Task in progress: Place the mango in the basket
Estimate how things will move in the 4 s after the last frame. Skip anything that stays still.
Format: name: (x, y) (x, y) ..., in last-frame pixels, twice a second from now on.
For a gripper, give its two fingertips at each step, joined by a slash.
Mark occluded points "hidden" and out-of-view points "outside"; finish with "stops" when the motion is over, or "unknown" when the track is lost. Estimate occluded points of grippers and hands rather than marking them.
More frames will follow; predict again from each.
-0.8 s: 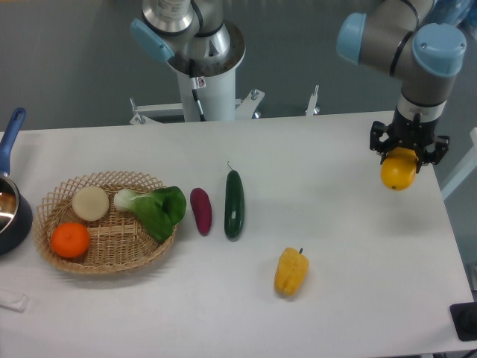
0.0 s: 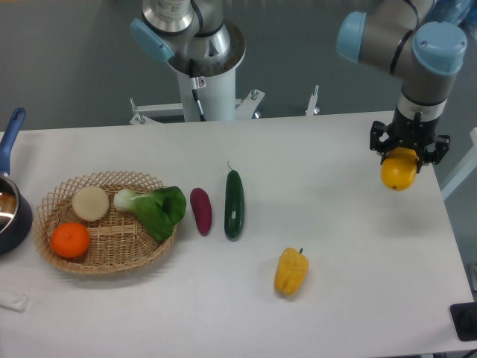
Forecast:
yellow mango: (399, 169) (393, 178) (363, 204) (243, 237) (153, 227) (119, 218) (120, 230) (122, 233) (122, 233)
gripper: (408, 164)/(406, 164) (400, 175)/(398, 174) (374, 200)/(372, 200) (251, 244)/(249, 243) (153, 232)/(152, 230) (120, 221)/(118, 219) (150, 235)/(123, 210) (166, 241)/(136, 217) (289, 224)/(249, 208)

